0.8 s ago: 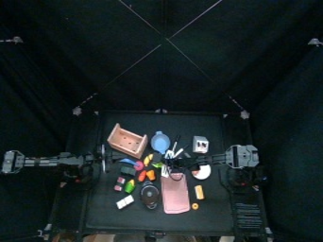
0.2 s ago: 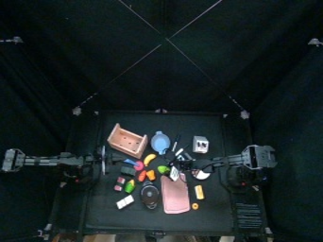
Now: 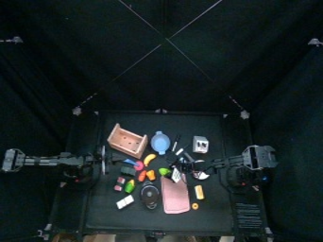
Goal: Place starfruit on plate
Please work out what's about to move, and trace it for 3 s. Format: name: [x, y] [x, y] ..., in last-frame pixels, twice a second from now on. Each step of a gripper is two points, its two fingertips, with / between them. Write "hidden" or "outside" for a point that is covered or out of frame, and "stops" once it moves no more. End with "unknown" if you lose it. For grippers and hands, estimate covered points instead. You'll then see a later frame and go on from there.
green starfruit: [165, 172] [168, 175] [173, 163] [174, 170] [176, 178] [176, 182] [176, 184]
robot's right gripper: [163, 177]/[167, 169] [167, 179]/[171, 173] [172, 168]/[177, 162] [176, 172]/[182, 167] [175, 182]/[182, 177] [172, 188]/[181, 184] [171, 190]/[180, 187]

